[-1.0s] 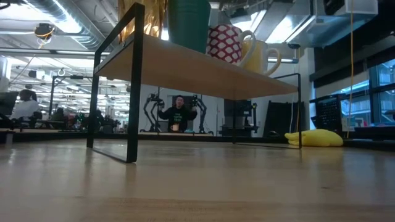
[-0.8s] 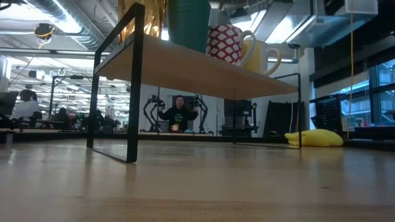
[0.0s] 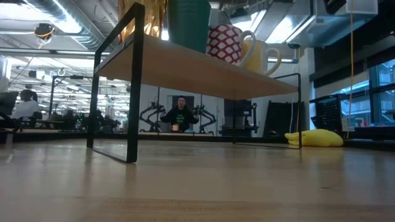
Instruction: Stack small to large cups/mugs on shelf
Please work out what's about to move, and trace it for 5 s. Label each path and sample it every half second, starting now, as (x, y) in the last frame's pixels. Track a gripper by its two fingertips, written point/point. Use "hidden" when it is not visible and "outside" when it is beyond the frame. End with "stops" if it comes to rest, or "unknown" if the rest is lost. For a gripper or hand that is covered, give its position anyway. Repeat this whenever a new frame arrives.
robot's left gripper: outside outside outside outside outside outside outside (102, 19)/(102, 19) (109, 63)/(109, 63) stops
robot's right gripper: outside outside outside outside outside outside outside outside outside outside (306, 32)/(301, 39)

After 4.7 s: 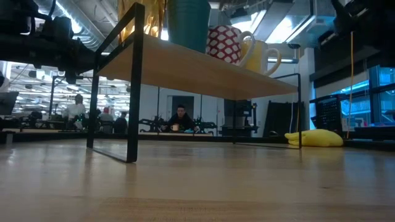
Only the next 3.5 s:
robot's right gripper: outside (307, 64)/(303, 71) (307, 74)/(304, 81) stops

